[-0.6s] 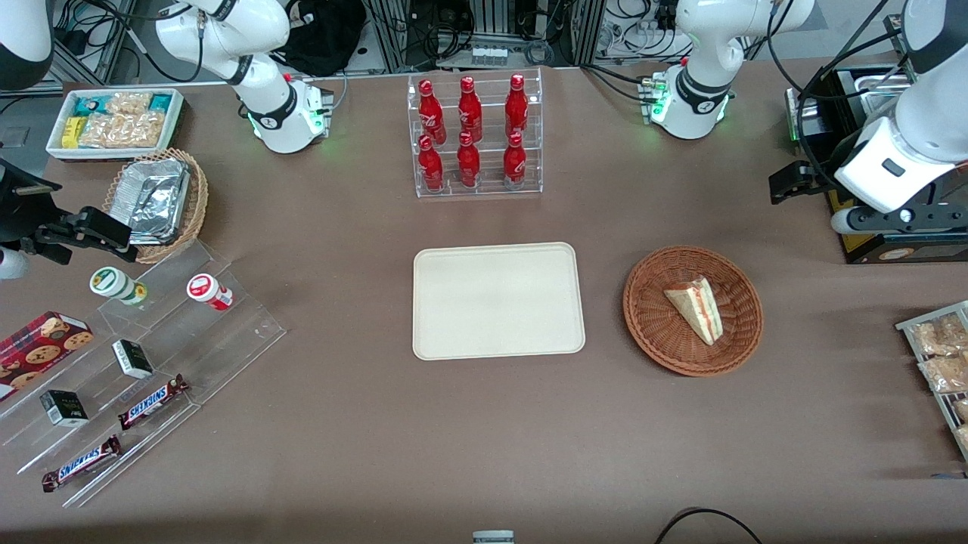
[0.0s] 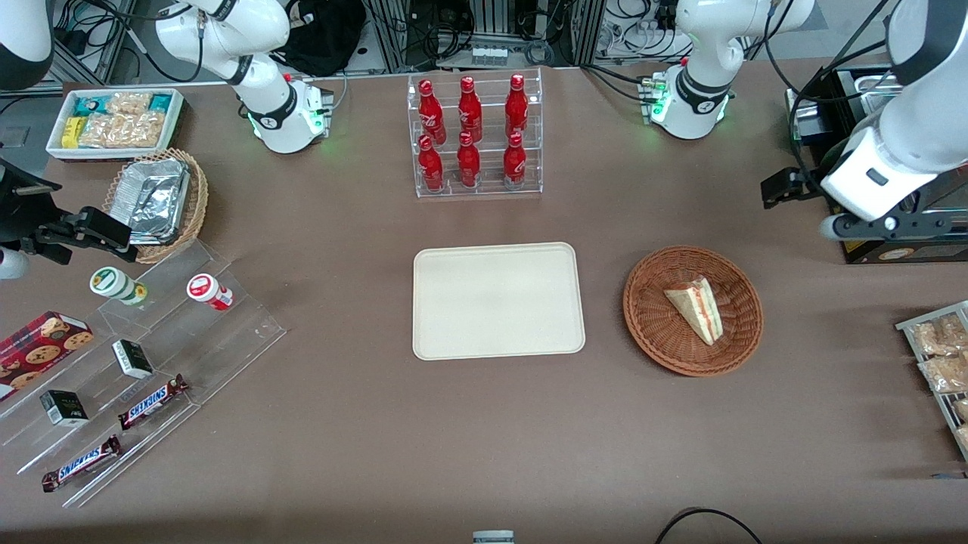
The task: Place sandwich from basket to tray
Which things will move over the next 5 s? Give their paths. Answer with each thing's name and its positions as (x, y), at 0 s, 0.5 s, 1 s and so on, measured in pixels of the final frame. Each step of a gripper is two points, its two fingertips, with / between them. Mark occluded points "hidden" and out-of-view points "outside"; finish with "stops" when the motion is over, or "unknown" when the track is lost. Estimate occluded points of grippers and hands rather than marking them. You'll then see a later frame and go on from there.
wrapped triangular sandwich: (697, 308) (697, 308) (697, 308) (697, 308) (697, 308) (697, 308) (699, 307) (692, 305) (650, 306) (586, 307) (524, 304)
gripper: (767, 204)/(827, 202) (730, 252)/(781, 251) (708, 276)/(753, 275) (696, 285)/(736, 271) (684, 297)/(717, 275) (681, 305)/(710, 280) (687, 300)/(700, 289) (692, 289)/(698, 285) (664, 281)/(671, 280) (588, 286)/(594, 286) (522, 284)/(528, 283)

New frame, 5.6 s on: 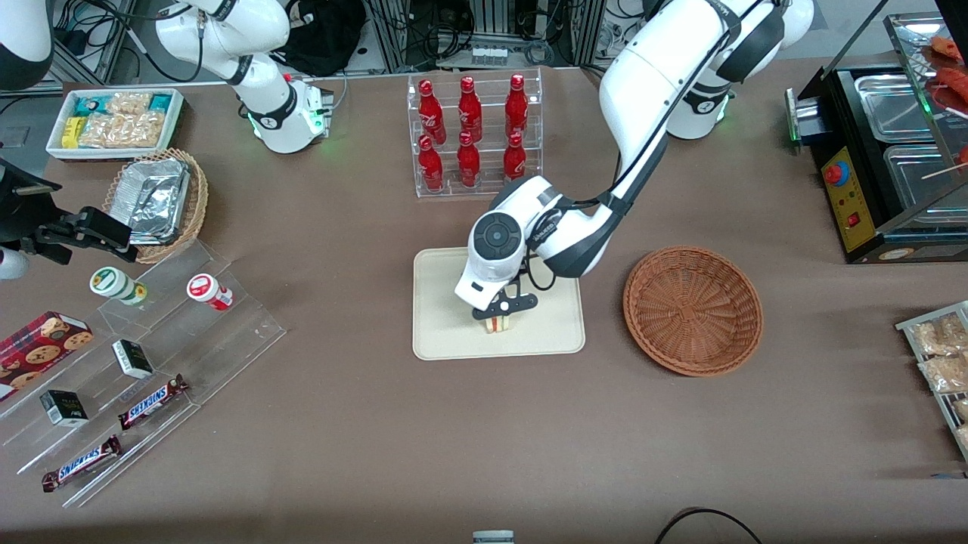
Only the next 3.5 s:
gripper: (491, 283)/(496, 282) (488, 287)/(497, 285) (475, 288)/(513, 279) (507, 284)/(550, 271) (563, 302)/(608, 284) (646, 296)/(695, 284) (701, 263)/(756, 253) (751, 217)/(809, 213)

